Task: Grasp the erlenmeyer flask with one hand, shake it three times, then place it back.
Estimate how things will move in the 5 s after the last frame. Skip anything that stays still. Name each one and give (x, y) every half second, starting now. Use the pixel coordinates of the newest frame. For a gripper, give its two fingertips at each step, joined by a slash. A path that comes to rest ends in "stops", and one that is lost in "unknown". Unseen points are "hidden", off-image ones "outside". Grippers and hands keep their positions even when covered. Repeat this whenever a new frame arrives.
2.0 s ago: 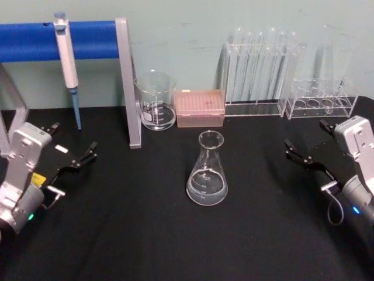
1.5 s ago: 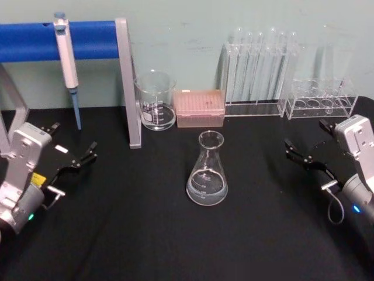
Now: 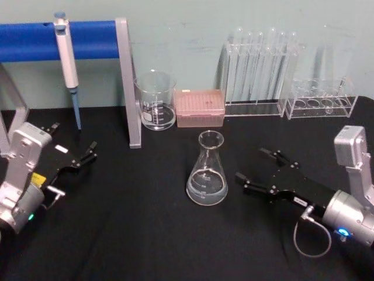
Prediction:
robot's right gripper: (239, 177)/(263, 154) (220, 175)/(240, 151) (210, 165)/(230, 142) (203, 160)/(222, 136) (198, 162)/(217, 137) (198, 160)/(218, 136) (199, 160)/(218, 136) (199, 160)/(218, 136) (202, 155)/(214, 140) (204, 153)/(212, 142) (203, 149)/(213, 139)

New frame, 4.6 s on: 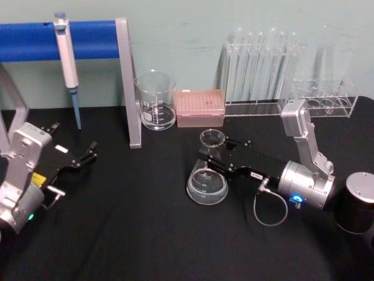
glass erlenmeyer flask: (209, 169) (208, 163) (226, 131) (243, 124) (243, 126) (211, 135) (186, 145) (204, 135) (253, 116) (272, 110) (231, 121)
robot's right gripper: (204, 153)/(212, 142) (204, 144)/(214, 134) (225, 109)/(239, 101) (247, 102)/(263, 96) (248, 103)/(264, 98) (206, 114)/(221, 104) (176, 131)/(189, 117) (192, 120)/(206, 108) (262, 90)/(279, 84) (281, 88)/(298, 82) (224, 101)/(239, 93)

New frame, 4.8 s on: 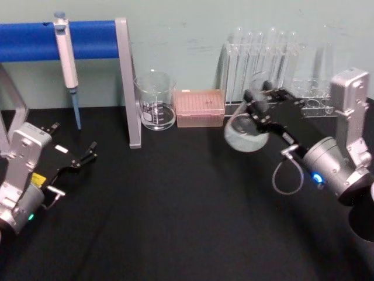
glass erlenmeyer flask: (251, 115) (202, 129) (220, 123) (229, 121) (222, 127) (215, 132) (204, 139) (202, 142) (203, 154) (203, 161) (203, 168)
robot's right gripper: (248, 95)/(264, 88) (197, 110)/(211, 100) (200, 108)/(213, 98) (253, 94)/(268, 87) (270, 93)/(286, 87) (227, 107)/(241, 99) (201, 119)/(213, 109) (198, 123)/(210, 112) (198, 135)/(209, 124) (200, 145)/(211, 135) (198, 152)/(208, 141)

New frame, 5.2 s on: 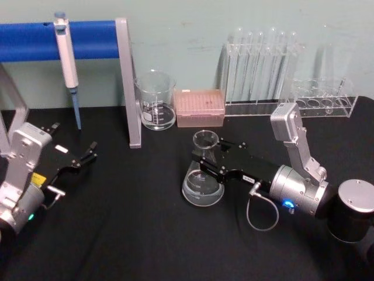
robot's right gripper: (197, 154)/(207, 143) (198, 156)/(208, 145) (198, 157)/(208, 147) (198, 158)/(208, 147) (198, 158)/(208, 147) (194, 163)/(211, 145) (192, 165)/(214, 142) (192, 165)/(214, 141) (202, 172)/(224, 149) (236, 182)/(258, 161) (262, 139)/(292, 124)

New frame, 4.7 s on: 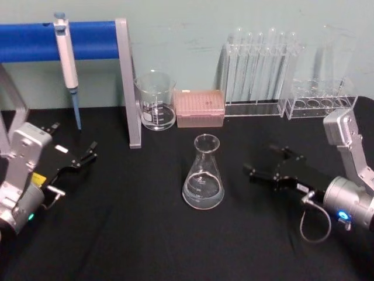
robot's right gripper: (248, 168)/(274, 149) (266, 128)/(299, 116) (263, 139)/(294, 129) stops

